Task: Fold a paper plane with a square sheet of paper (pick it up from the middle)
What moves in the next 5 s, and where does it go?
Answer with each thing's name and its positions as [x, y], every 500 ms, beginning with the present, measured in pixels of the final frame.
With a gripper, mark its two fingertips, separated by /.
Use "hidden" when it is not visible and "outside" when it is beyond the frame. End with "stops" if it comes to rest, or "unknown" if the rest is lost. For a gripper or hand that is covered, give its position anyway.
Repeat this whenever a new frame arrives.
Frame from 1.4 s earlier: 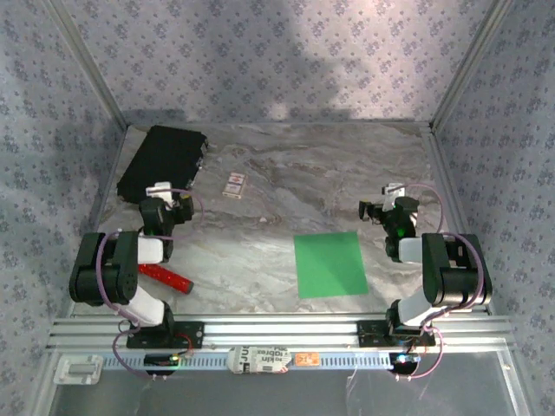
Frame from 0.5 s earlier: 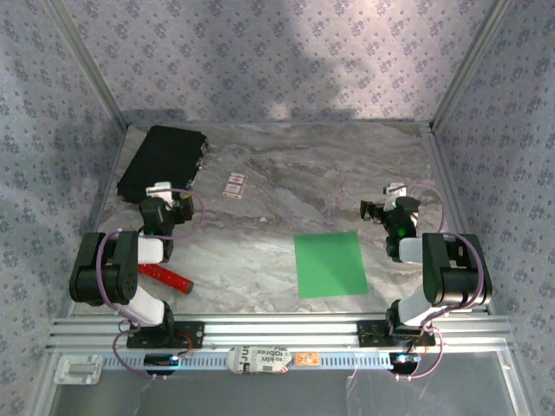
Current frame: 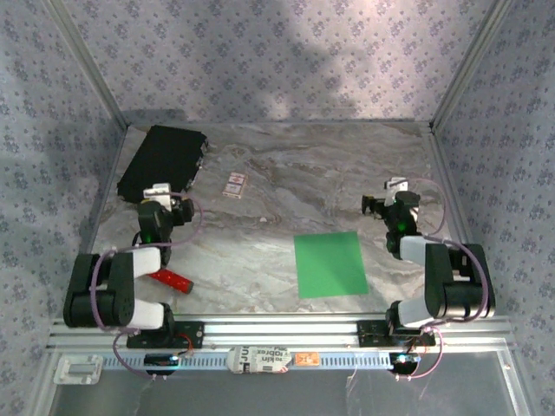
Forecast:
green square paper sheet: [330, 264] [330, 264] [330, 264] [330, 264] [315, 259] [299, 253] [283, 247] stops
robot's left gripper: [154, 201]/[184, 198] [145, 190]/[174, 179] [207, 209]/[231, 203] [207, 220]/[236, 220] [195, 223]/[224, 222] [190, 222]/[219, 217] [206, 229]/[231, 224] [237, 227]/[267, 228] [239, 226]/[270, 228] [249, 231]/[280, 232] [255, 236]/[283, 237]
robot's right gripper: [369, 196]/[398, 196] [369, 184]/[395, 194] [332, 225]/[355, 236] [319, 249]/[342, 258] [313, 243]/[334, 255] [283, 233]/[303, 245] [276, 226]/[298, 238] [318, 223]/[341, 238] [333, 223]/[357, 239] [337, 224]/[361, 241] [338, 227]/[362, 243]

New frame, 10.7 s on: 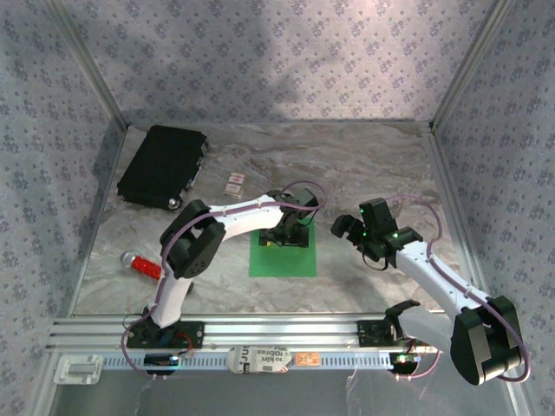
green square paper sheet: [283, 247] [283, 247] [283, 247] [282, 247] [282, 247] [282, 247] [283, 247] [287, 245] [296, 240] [307, 232] [316, 224]
robot's left gripper: [270, 244]/[298, 245] [271, 244]/[298, 245] [271, 243]/[298, 245] [269, 242]/[297, 243] [269, 244]/[297, 245] [269, 244]/[296, 245] [272, 244]/[294, 245] [281, 243]/[293, 243] [290, 236]/[300, 234] [302, 232]/[311, 227] [309, 223]/[315, 217]
robot's right gripper: [337, 229]/[362, 245] [337, 229]/[362, 245] [337, 229]/[362, 245] [337, 229]/[362, 245] [337, 229]/[362, 245] [337, 229]/[362, 245] [337, 229]/[362, 245] [338, 229]/[362, 245] [339, 226]/[364, 243] [342, 217]/[364, 235] [342, 213]/[363, 232]

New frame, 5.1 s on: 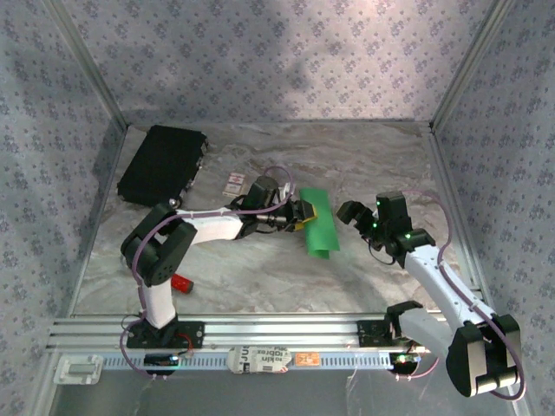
green square paper sheet: [318, 223] [311, 231] [307, 235] [301, 238] stops
robot's left gripper: [310, 221]/[316, 215] [303, 230]/[309, 224] [299, 233]/[306, 228] [293, 237]/[302, 232] [283, 236]/[296, 232] [280, 237]/[293, 234] stops
robot's right gripper: [341, 213]/[362, 231] [341, 214]/[361, 232] [340, 213]/[359, 231] [338, 215]/[358, 232] [336, 217]/[356, 234] [334, 219]/[354, 236] stops

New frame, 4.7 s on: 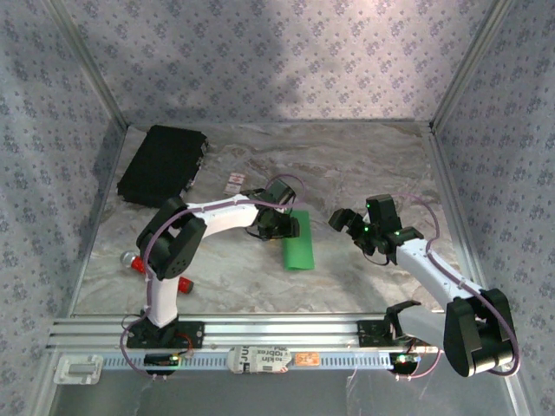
robot's left gripper: [277, 238]/[293, 236] [277, 238]/[294, 236] [277, 237]/[294, 236] [277, 238]/[294, 236] [277, 238]/[294, 236] [277, 238]/[294, 236] [277, 238]/[294, 236] [273, 232]/[290, 229] [293, 228]/[293, 227] [294, 233]/[294, 233] [288, 241]/[288, 241]
robot's right gripper: [332, 222]/[353, 239] [332, 223]/[353, 239] [331, 223]/[352, 239] [327, 228]/[343, 240] [315, 235]/[316, 235] [304, 235]/[304, 235] stops

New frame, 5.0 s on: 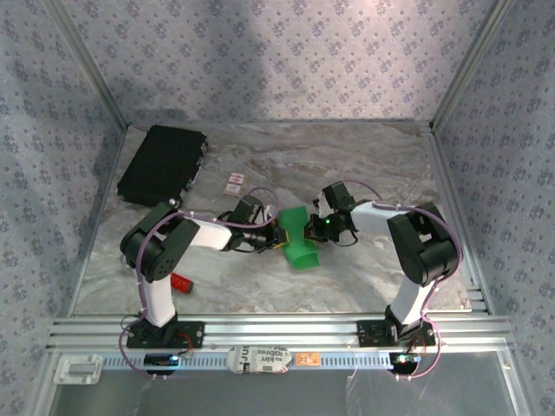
robot's left gripper: [288, 241]/[288, 241] [288, 226]/[288, 226] [285, 231]/[285, 231] [283, 225]/[284, 225] [280, 224]/[281, 223] [281, 219]/[281, 219] [278, 216]/[279, 215] [269, 205]/[271, 204] [294, 222]/[296, 221] [289, 245]/[291, 244] [289, 246]/[290, 245]

